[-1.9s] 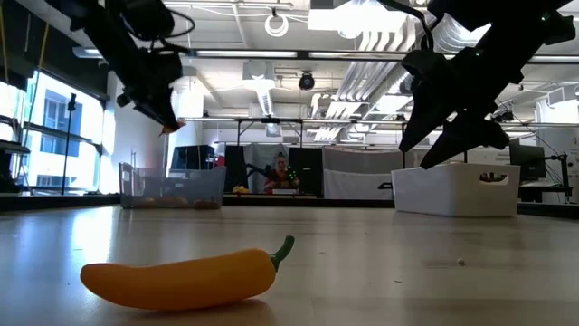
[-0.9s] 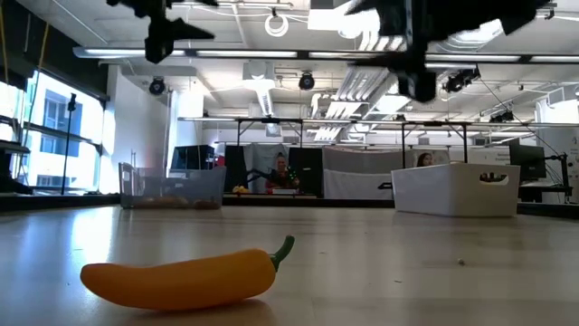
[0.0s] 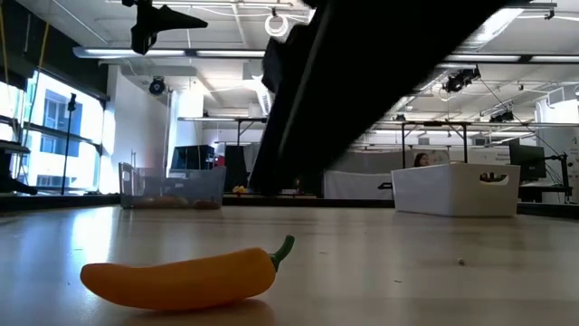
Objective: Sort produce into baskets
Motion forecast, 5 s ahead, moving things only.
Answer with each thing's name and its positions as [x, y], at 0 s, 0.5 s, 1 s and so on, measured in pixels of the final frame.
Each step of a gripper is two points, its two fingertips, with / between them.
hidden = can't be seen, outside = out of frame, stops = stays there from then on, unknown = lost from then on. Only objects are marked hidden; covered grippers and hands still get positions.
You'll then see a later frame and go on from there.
orange chili pepper with green stem: [187, 279] [187, 279] [302, 213] [343, 146] hidden hidden [161, 203] stops
robot's left gripper: [209, 24]/outside [209, 23]/outside outside outside outside outside outside outside outside [163, 24]/[163, 24] [164, 38]/[164, 38]
robot's right gripper: [302, 134]/[270, 169] [225, 312]/[220, 285] [328, 216]/[327, 216] [326, 142]/[326, 142] [231, 134]/[231, 134] [190, 148]/[190, 148] [188, 142]/[203, 158] [234, 87]/[237, 91] [348, 36]/[348, 37] [392, 28]/[392, 28] [433, 26]/[433, 26]

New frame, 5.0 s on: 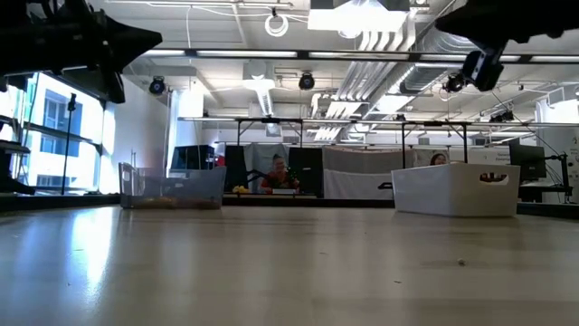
robot's left gripper: [164, 38]/[164, 38] [164, 38]/[164, 38] [164, 39]/[164, 39] [161, 38]/[161, 38] [146, 25]/[145, 25] [148, 36]/[148, 36] [148, 74]/[148, 74] stops
robot's right gripper: [433, 26]/[433, 26] [469, 26]/[469, 26] [456, 77]/[456, 77] [456, 73]/[456, 73] [450, 81]/[450, 81] stops

